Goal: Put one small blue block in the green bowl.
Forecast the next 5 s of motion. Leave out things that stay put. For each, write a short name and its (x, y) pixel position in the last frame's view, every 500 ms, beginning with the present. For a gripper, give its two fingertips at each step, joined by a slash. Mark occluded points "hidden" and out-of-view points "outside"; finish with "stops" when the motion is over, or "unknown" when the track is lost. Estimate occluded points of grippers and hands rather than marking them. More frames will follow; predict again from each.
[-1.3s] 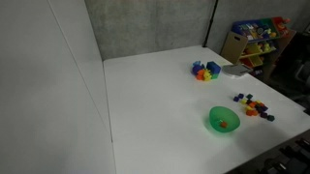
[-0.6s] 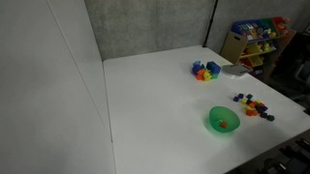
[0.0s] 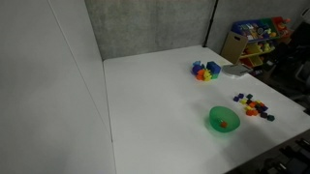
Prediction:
gripper: (282, 71)/(266, 71) (268, 78)/(253, 79) (261, 79)/(251, 83) (259, 76)/(250, 82) (255, 83)/(247, 89) (248, 88)/(241, 95) (243, 91)/(237, 98) (238, 94)/(233, 100) (236, 98)/(233, 103) (235, 97)/(234, 99) (234, 92)/(232, 94)

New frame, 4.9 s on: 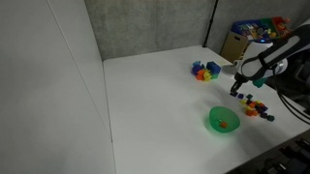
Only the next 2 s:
small blue block: (234, 94) (228, 104) (222, 115) (217, 122) (217, 122)
gripper: (234, 93)/(232, 95) (236, 95)/(234, 98) (241, 100)/(236, 105) (251, 91)/(243, 98) (275, 75)/(260, 80)

